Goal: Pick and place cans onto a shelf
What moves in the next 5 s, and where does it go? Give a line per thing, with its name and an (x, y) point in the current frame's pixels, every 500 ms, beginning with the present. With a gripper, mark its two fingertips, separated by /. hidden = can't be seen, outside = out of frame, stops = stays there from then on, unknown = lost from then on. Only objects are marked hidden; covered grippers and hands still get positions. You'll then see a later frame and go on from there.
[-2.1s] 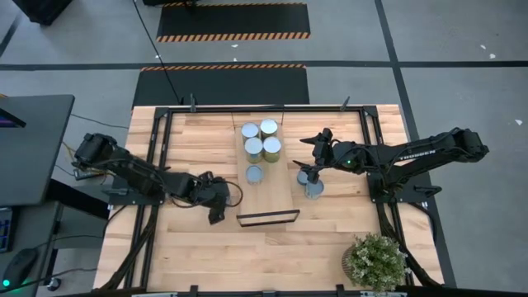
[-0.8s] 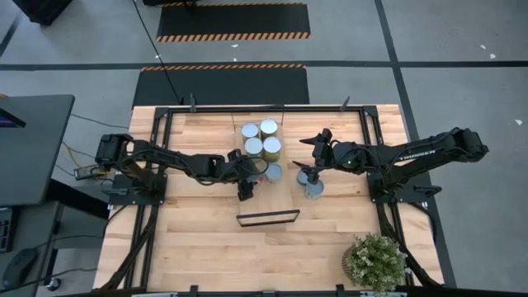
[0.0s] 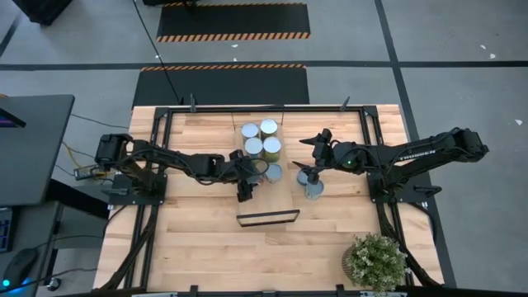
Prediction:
robot's left gripper: (254, 169)/(258, 184) (250, 166)/(255, 186) (243, 167)/(246, 187) (227, 166)/(233, 186) (226, 171)/(232, 190) (242, 182)/(242, 193) (249, 188)/(249, 195) (252, 185)/(253, 193) (253, 179)/(254, 186) (253, 183)/(254, 190) (249, 184)/(249, 191)
robot's right gripper: (293, 161)/(299, 142) (293, 161)/(299, 142) (291, 168)/(296, 148) (288, 171)/(292, 150) (283, 183)/(282, 165) (275, 184)/(275, 176) (273, 188)/(273, 180) (273, 188)/(272, 181) (277, 186)/(276, 179) (279, 182)/(279, 175) (296, 177)/(297, 170)

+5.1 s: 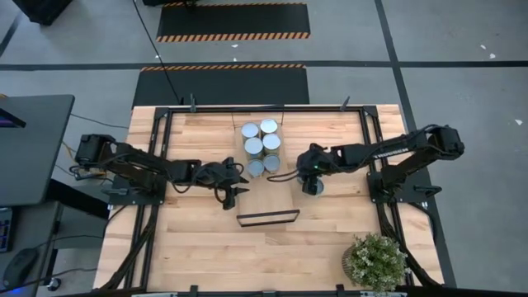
short can with silver lid: (304, 178) (304, 178) (304, 178) (304, 178) (305, 178) (301, 178) (290, 181) (279, 183) (274, 184) stops
short can with silver lid: (314, 189) (314, 189) (316, 190) (321, 191) stops
robot's right gripper: (297, 176)/(298, 168) (300, 182)/(303, 169) (299, 180)/(304, 165) (300, 184)/(306, 166) (303, 183)/(308, 167) (305, 182)/(309, 168) (288, 186)/(289, 171) (277, 193)/(278, 178) (279, 192)/(282, 173) (280, 188)/(284, 169) (286, 187)/(289, 167)

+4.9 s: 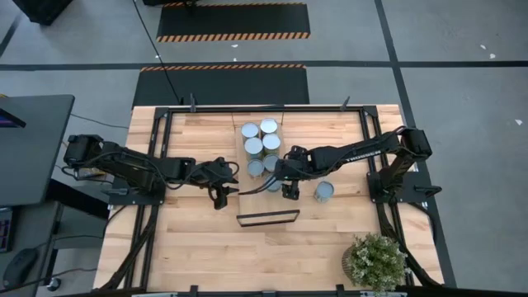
short can with silver lid: (324, 191) (324, 191) (324, 191) (323, 190) (320, 189) (305, 191) (289, 193) (280, 195) stops
robot's right gripper: (282, 185)/(287, 165) (303, 192)/(307, 173) (314, 196)/(322, 178) (322, 198)/(328, 182) (318, 192)/(324, 178) (288, 197)/(292, 181) (280, 201)/(285, 187) (277, 201)/(286, 190) stops

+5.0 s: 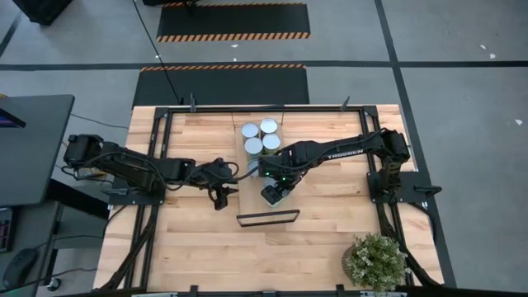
robot's left gripper: (238, 183)/(239, 190) (238, 183)/(239, 190) (239, 183)/(239, 190) (234, 177)/(234, 185) (233, 172)/(233, 180) (233, 175)/(233, 184) (228, 178)/(228, 187) (209, 165)/(209, 171) (202, 163)/(202, 165) (198, 160)/(198, 160) (194, 154)/(194, 155)
robot's right gripper: (273, 200)/(285, 190) (272, 201)/(285, 189) (272, 200)/(285, 188) (277, 185)/(286, 169) (280, 172)/(289, 153) (291, 162)/(300, 144) (292, 171)/(297, 152) (304, 161)/(307, 143) (312, 150)/(314, 136) (323, 148)/(324, 139) (325, 146)/(325, 146)

